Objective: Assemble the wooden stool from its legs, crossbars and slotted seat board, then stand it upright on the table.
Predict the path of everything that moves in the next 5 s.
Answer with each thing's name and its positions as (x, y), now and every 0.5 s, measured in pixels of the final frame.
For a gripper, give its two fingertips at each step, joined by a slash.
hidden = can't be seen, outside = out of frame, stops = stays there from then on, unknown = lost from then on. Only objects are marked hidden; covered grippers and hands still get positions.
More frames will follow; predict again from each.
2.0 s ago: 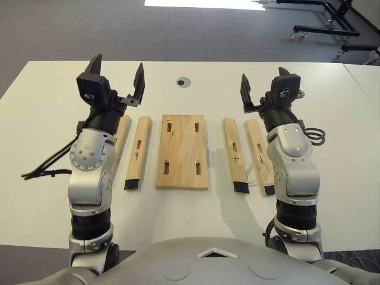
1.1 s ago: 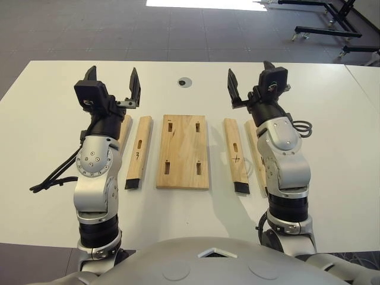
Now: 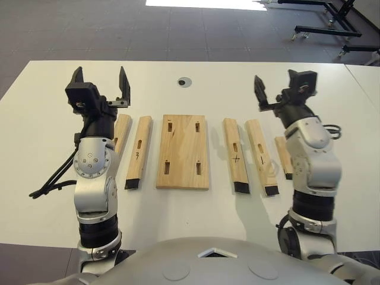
short wooden crossbar: (285, 158) (285, 158) (285, 158) (281, 148) (291, 98) (176, 68) (210, 59) (165, 83) (165, 88) (165, 93) (167, 88)
left gripper: (81, 66)/(122, 66) (71, 83)/(115, 80) (71, 88)/(114, 84) (69, 86)/(111, 81) (69, 80)/(107, 72) (139, 63)/(158, 56) (159, 74)/(178, 69) (160, 76)/(182, 71) (161, 79)/(178, 76) (161, 83)/(173, 80) (163, 79)/(175, 76)
right gripper: (256, 75)/(289, 69) (275, 138)/(308, 133) (279, 162)/(309, 158) (277, 154)/(298, 152) (286, 111)/(300, 109) (182, 92)/(193, 83) (201, 81)/(214, 75) (166, 103)/(176, 94) (168, 107)/(177, 98) (169, 111)/(179, 102) (175, 107)/(183, 97)

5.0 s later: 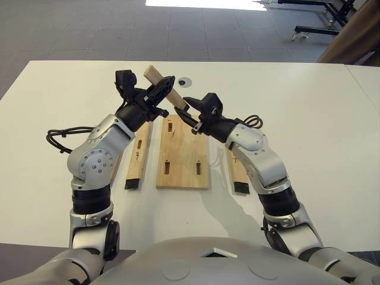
short wooden crossbar: (167, 88) (122, 85) (103, 120) (98, 129) (102, 125) (105, 129) stops
left gripper: (163, 79)/(175, 76) (116, 74)/(128, 71) (99, 109)/(110, 107) (93, 120)/(103, 118) (97, 116)/(107, 115) (100, 121)/(110, 119) (96, 96)/(111, 95) (91, 70)/(112, 71) (83, 38)/(106, 40) (104, 73)/(123, 75) (97, 51)/(121, 53)
right gripper: (175, 107)/(183, 97) (202, 99)/(223, 81) (208, 103)/(230, 88) (204, 107)/(226, 92) (200, 108)/(221, 93) (201, 108)/(223, 93) (201, 107)/(223, 92) (201, 105)/(224, 90) (200, 105)/(222, 90) (200, 106)/(221, 90) (203, 102)/(225, 87)

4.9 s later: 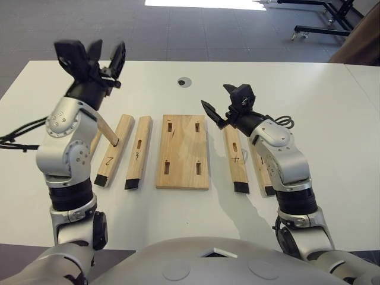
short wooden crossbar: (106, 130) (105, 129) (104, 129) (106, 129) (107, 127) (115, 102) (125, 72) (136, 63) (140, 66) (176, 58) (190, 78)
wooden leg marked 2: (115, 151) (115, 151) (115, 151) (115, 151) (116, 149) (139, 125) (168, 96) (186, 90) (189, 96) (218, 76) (222, 85)
left gripper: (101, 39)/(123, 41) (84, 97)/(109, 100) (96, 154)/(121, 154) (102, 158)/(124, 160) (104, 155)/(122, 156) (124, 138)/(139, 142) (148, 117)/(162, 124) (162, 112)/(174, 123) (164, 115)/(175, 127) (152, 106)/(158, 118) (158, 117)/(168, 131)
right gripper: (201, 100)/(223, 85) (211, 110)/(233, 97) (208, 115)/(229, 103) (199, 118)/(220, 105) (198, 115)/(219, 102) (196, 82)/(206, 77) (193, 41)/(189, 46) (195, 26)/(186, 31) (195, 29)/(188, 30) (213, 33)/(217, 23) (205, 68)/(211, 52)

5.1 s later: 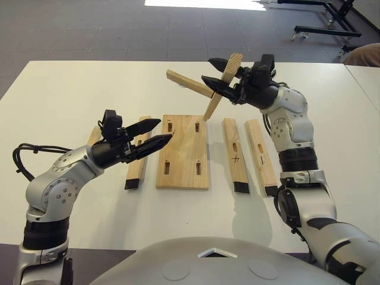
short wooden crossbar: (191, 84) (182, 93) (183, 96) (182, 103) (183, 98) (183, 96) (181, 97) (177, 100) (172, 103) (164, 107) (164, 107)
wooden leg marked 2: (221, 88) (214, 96) (214, 99) (214, 103) (213, 99) (212, 97) (210, 98) (206, 99) (202, 99) (195, 101) (195, 101)
slotted wooden seat board: (183, 152) (183, 152) (182, 153) (180, 154) (178, 154) (177, 156) (177, 157) (177, 160) (177, 163) (176, 167) (176, 167)
left gripper: (161, 121)/(172, 135) (172, 148)/(182, 166) (175, 157)/(184, 175) (174, 157)/(184, 175) (174, 157)/(185, 174) (175, 157)/(185, 175) (174, 159)/(184, 176) (173, 159)/(183, 176) stops
right gripper: (201, 77)/(208, 60) (195, 84)/(200, 68) (197, 90)/(201, 72) (198, 94)/(199, 79) (198, 89)/(202, 74) (201, 76)/(209, 57) (206, 56)/(216, 34) (208, 50)/(221, 28) (210, 43)/(226, 22) (191, 87)/(204, 60) (259, 12)/(279, 0)

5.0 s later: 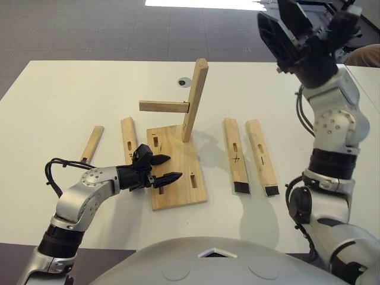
wooden leg marked 1: (261, 157) (261, 157) (260, 154) (255, 143) (237, 98) (218, 52) (190, 62) (160, 71) (153, 75) (146, 79) (136, 82)
left gripper: (171, 157)/(182, 173) (135, 134)/(157, 141) (135, 131)/(157, 137) (136, 122)/(156, 129) (137, 93)/(147, 106) (138, 64)/(138, 83) (167, 56)/(145, 86) (180, 40)/(146, 75) (178, 39)/(147, 69) (175, 37)/(148, 62) (166, 41)/(146, 60)
right gripper: (259, 12)/(279, 0) (255, 145)/(281, 142) (256, 158)/(276, 155) (254, 162)/(267, 159) (241, 133)/(243, 129) (228, 105)/(219, 100) (213, 119)/(199, 117) (201, 134)/(186, 132) (194, 135)/(182, 132) (187, 136)/(177, 131) (191, 129)/(180, 123)

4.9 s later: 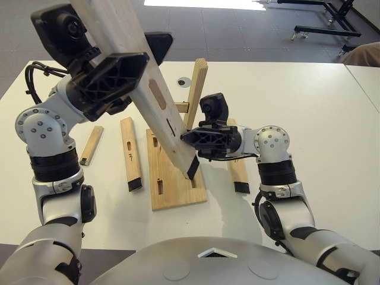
short wooden crossbar: (164, 107) (164, 107) (164, 107) (166, 107) (173, 106) (176, 106) (175, 107) (174, 107) (172, 108) (173, 108) (175, 110)
wooden leg marked 2: (195, 101) (195, 101) (195, 101) (197, 101) (203, 101) (206, 102) (205, 102) (204, 102) (202, 103) (205, 103) (205, 106)
wooden leg marked 1: (141, 82) (117, 85) (105, 90) (111, 100) (120, 112) (124, 115) (125, 109) (130, 109) (132, 113) (136, 112) (137, 112)
left gripper: (173, 36)/(149, 56) (141, 58)/(135, 76) (119, 74)/(125, 89) (119, 84)/(126, 96) (129, 99)/(135, 111) (135, 105)/(140, 118) (139, 99)/(142, 114) (145, 100)/(147, 115) (147, 106)/(148, 121) (150, 105)/(151, 119) (151, 105)/(152, 119)
right gripper: (181, 137)/(173, 131) (230, 99)/(205, 94) (256, 75)/(223, 72) (250, 75)/(220, 73) (250, 77)/(220, 75) (247, 79)/(218, 77) (245, 82)/(215, 79) (246, 76)/(217, 73) (249, 58)/(220, 53) (211, 55)/(204, 48) (212, 83)/(202, 65)

